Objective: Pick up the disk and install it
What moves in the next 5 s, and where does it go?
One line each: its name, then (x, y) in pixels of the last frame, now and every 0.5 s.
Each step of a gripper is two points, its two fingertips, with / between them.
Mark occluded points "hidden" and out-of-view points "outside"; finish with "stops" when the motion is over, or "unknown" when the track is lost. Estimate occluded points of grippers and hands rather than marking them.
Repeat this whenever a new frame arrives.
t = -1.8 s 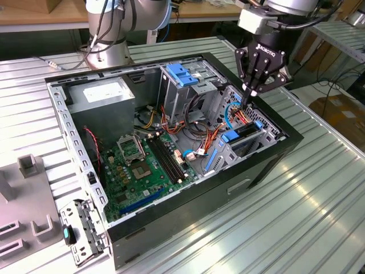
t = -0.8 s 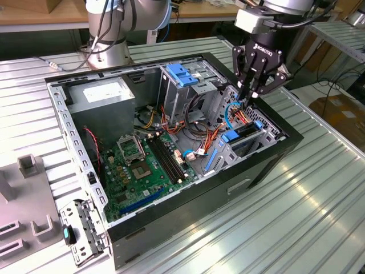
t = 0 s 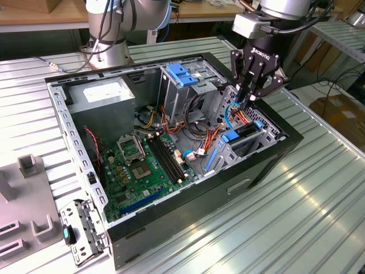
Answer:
gripper: (241, 102)/(249, 107) (244, 105)/(246, 106) (243, 105)/(246, 107) (243, 106)/(245, 107) (243, 106)/(245, 108) (243, 107)/(245, 109) (243, 107)/(245, 109) (243, 107)/(245, 109) (244, 108)/(246, 109) (245, 110)/(247, 111) (246, 113)/(248, 114)

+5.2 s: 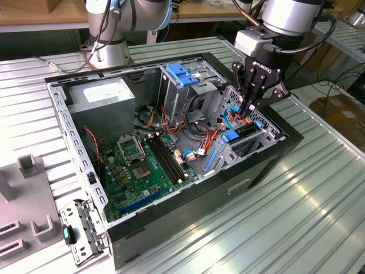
gripper: (245, 113)/(247, 115) (245, 114)/(247, 116) (244, 115)/(246, 117) (244, 116)/(246, 118) (246, 119)/(247, 121) (246, 120)/(248, 122) (245, 121)/(247, 122) (247, 123)/(248, 125) stops

